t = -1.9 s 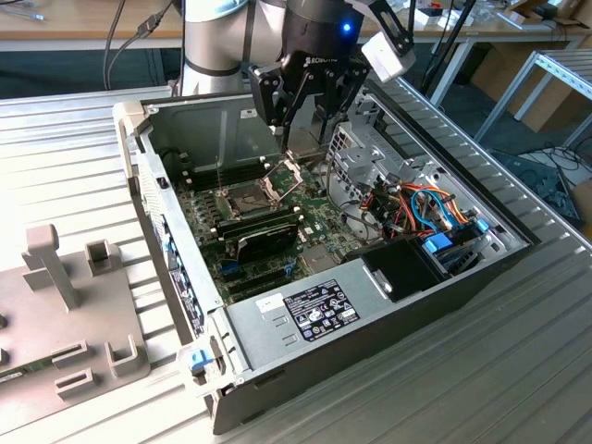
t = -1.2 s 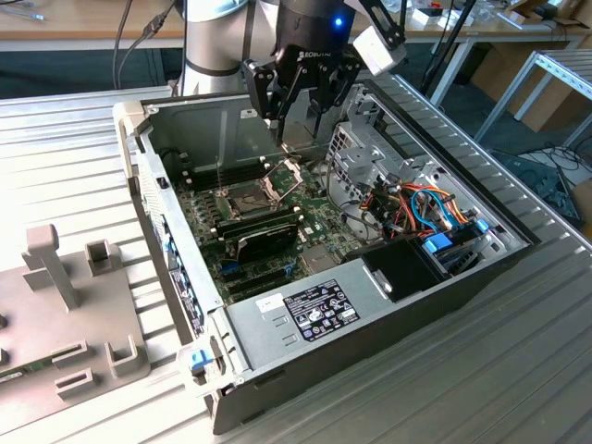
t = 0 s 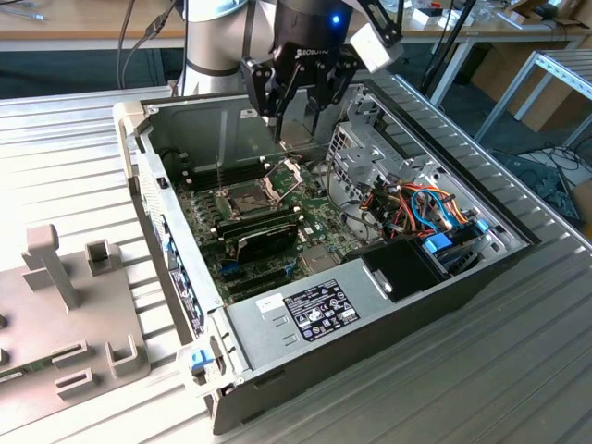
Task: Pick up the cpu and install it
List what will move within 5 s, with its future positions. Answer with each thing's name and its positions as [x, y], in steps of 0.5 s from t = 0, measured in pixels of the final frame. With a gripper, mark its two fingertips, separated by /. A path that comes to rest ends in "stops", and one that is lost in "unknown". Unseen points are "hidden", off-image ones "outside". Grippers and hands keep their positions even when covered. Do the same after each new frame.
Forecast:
square silver CPU chip: [295, 135] [294, 133] [293, 132] [293, 132] [290, 131] [286, 130] [282, 129] [278, 130] [274, 133] [271, 137] [268, 139]
gripper: [306, 132]/[276, 139] [304, 130]/[275, 137] [304, 129]/[274, 136] [304, 129]/[274, 136] [303, 129]/[273, 136] [299, 128]/[270, 134] [293, 125]/[264, 132] [290, 126]/[261, 132] [286, 129]/[257, 135] [283, 133]/[254, 140] [279, 134]/[251, 140]

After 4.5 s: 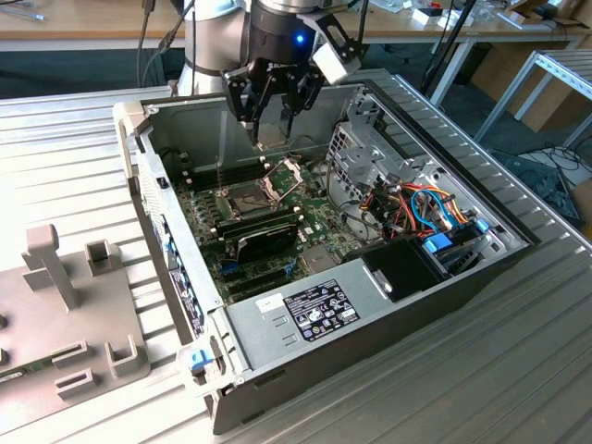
square silver CPU chip: [271, 137] [268, 139] [265, 141] [263, 143] [261, 145] [261, 146] stops
gripper: [283, 133]/[254, 140] [279, 134]/[251, 140] [275, 137]/[248, 143] [272, 141]/[246, 147] [272, 141]/[245, 147] [273, 143]/[246, 150] stops

